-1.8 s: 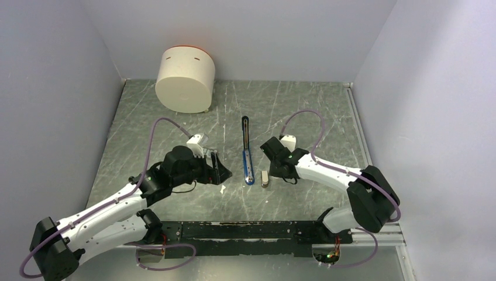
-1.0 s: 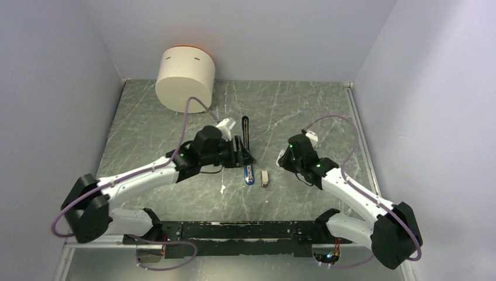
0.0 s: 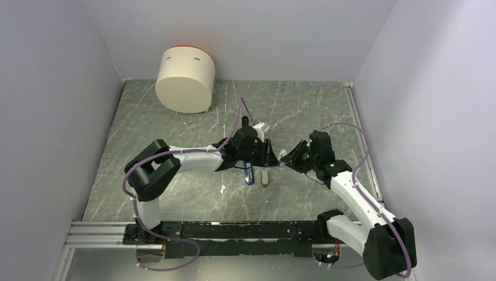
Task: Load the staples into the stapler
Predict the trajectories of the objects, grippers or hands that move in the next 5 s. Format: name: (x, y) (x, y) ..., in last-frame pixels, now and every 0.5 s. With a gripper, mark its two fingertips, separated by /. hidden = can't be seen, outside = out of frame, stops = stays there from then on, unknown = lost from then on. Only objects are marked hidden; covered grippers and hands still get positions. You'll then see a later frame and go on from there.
robot's left gripper: (274, 164)/(280, 165) (277, 164)/(278, 164) (276, 167)/(277, 167) (277, 172)/(277, 172) (279, 174)/(279, 175) (279, 170)/(280, 170) (267, 147)/(270, 148) (244, 146)/(255, 149) (238, 153)/(249, 156) stops
robot's right gripper: (282, 160)/(285, 162) (281, 161)/(284, 163) (285, 162)/(288, 164) (294, 153)/(297, 155) (293, 152)/(297, 154) (290, 151)/(299, 156) (284, 152)/(297, 157) (279, 160)/(292, 165) (278, 164)/(287, 167) (281, 163)/(287, 164) (280, 161)/(289, 161)

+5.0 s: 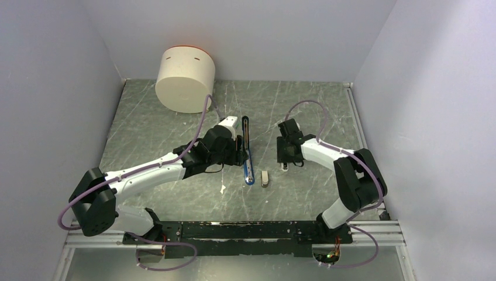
small beige stapler: (265, 179) (265, 179) (265, 179) (265, 179) (264, 176) (264, 172) (265, 172) (266, 169) (267, 167) stops
robot's left gripper: (236, 154)/(247, 157) (233, 154)/(244, 155) (216, 151)/(228, 149) (219, 150)/(233, 150) (225, 155)/(239, 155) (242, 178)/(250, 179) (256, 180)/(260, 180) (259, 178)/(262, 179) (259, 176)/(263, 177) (263, 175)/(264, 175) (265, 172)/(265, 172)
robot's right gripper: (280, 160)/(289, 160) (276, 155)/(289, 155) (260, 176)/(273, 175) (262, 179)/(268, 179) (262, 180)/(267, 180) (265, 175)/(270, 176) (265, 172)/(268, 174) (265, 171)/(269, 173) (268, 170)/(271, 172) (269, 170)/(272, 172) (274, 166)/(277, 168)

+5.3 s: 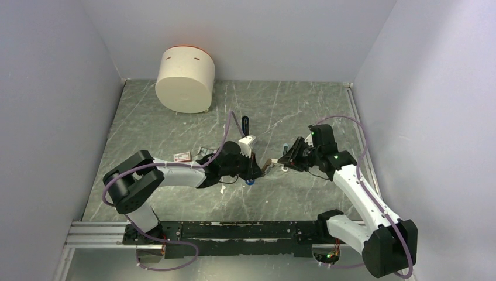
robot's left gripper: (263, 175)/(264, 175) (262, 179)/(263, 179) (265, 179)/(265, 179) (265, 179)/(266, 179) (256, 170)/(263, 172) (230, 157)/(240, 158) (221, 162)/(232, 162) (215, 157)/(231, 157) (190, 132)/(213, 129) (175, 133)/(197, 128) (178, 135)/(200, 130)
robot's right gripper: (280, 161)/(283, 163) (278, 161)/(282, 163) (271, 160)/(279, 168) (270, 164)/(274, 167) (268, 163)/(272, 165) (269, 162)/(274, 162) (266, 162)/(272, 163) (264, 159)/(274, 159) (232, 146)/(242, 145) (210, 147)/(219, 145) (208, 148)/(213, 146)

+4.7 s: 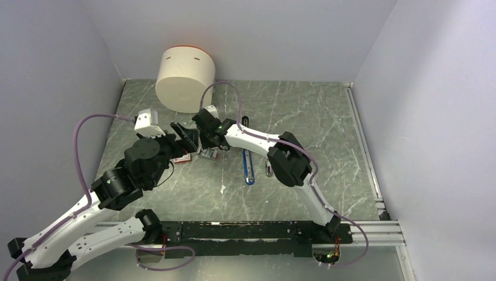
robot's right gripper: (206, 145)/(215, 143) (208, 148)/(213, 146) (208, 147)/(211, 146) (204, 149)/(208, 147) stops

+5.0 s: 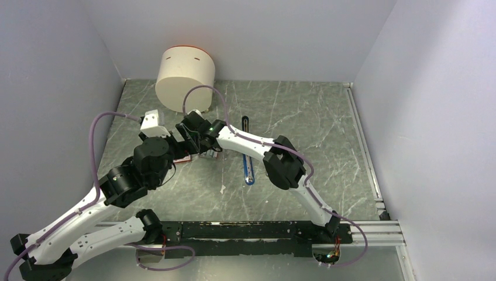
robot's right gripper: (201, 149)/(206, 146) (203, 151)/(209, 149) (203, 152)/(209, 150) (202, 152)/(208, 150) (204, 151)/(207, 151) (205, 152)/(207, 152) (205, 151)/(207, 150) (210, 156)/(213, 156) (220, 177)/(222, 176) stops

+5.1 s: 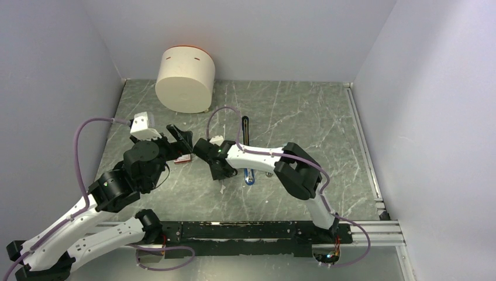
robot's left gripper: (167, 137)/(190, 131) (166, 137)/(190, 131) (164, 136)/(188, 130) (173, 136)/(197, 132) (181, 137)/(204, 134) (183, 137)/(206, 134) (182, 137)/(206, 134) (182, 137)/(206, 134) (182, 137)/(205, 134) (168, 132)/(193, 128) (158, 130)/(185, 127)
robot's right gripper: (219, 177)/(224, 176) (221, 177)/(223, 176) (225, 166)/(228, 165) (248, 156)/(251, 156) (246, 157)/(249, 157) (247, 158)/(249, 158) (247, 160)/(249, 160) (246, 161)/(250, 160) (244, 159)/(249, 158) (223, 150)/(229, 149) (205, 149)/(209, 148)

